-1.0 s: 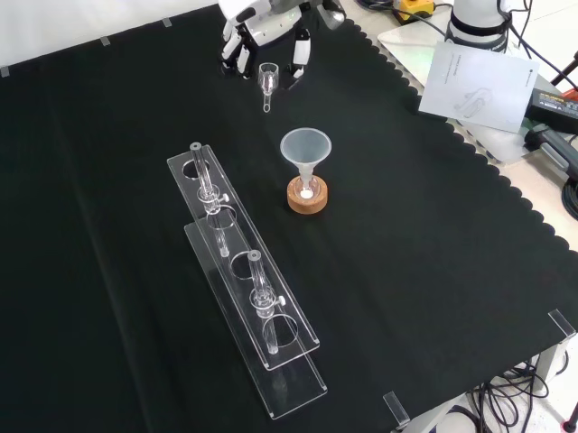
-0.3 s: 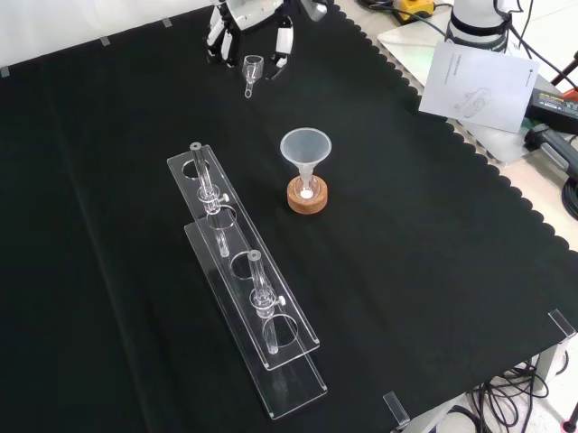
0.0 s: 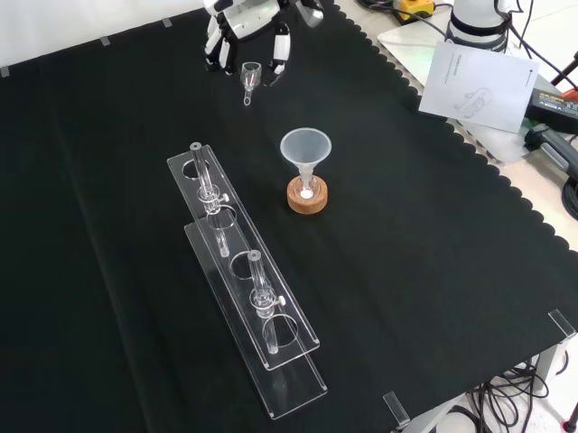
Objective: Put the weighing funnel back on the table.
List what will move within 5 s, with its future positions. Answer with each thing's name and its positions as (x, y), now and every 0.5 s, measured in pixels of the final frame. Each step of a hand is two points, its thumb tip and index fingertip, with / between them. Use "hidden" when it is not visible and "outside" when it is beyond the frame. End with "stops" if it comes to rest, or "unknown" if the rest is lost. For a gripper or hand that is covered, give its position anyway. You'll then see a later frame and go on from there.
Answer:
clear glass weighing funnel: (250, 80) (238, 101) (215, 119) (206, 131) (201, 142) (198, 152) (194, 157) (191, 160) (190, 166) (191, 173) (191, 172)
five-fingered robot hand: (272, 78)/(229, 73) (260, 97)/(217, 95) (238, 116)/(195, 115) (227, 129)/(186, 127) (221, 140)/(181, 139) (218, 150)/(178, 150) (215, 153)/(175, 154) (212, 154)/(172, 156) (210, 160)/(171, 161) (211, 163)/(172, 166) (219, 162)/(155, 171)

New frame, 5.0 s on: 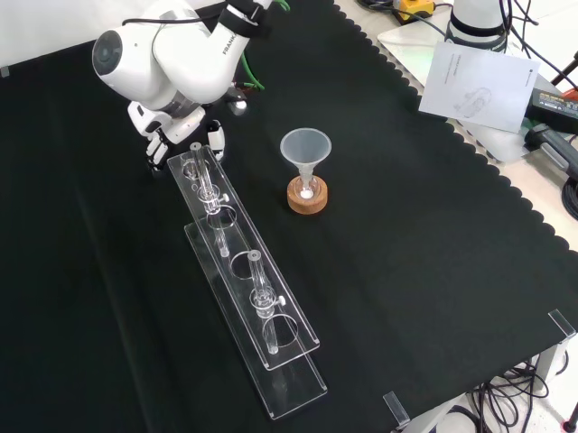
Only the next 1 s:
five-fingered robot hand: (219, 162)/(155, 171) (224, 156)/(154, 161) (234, 132)/(160, 133)

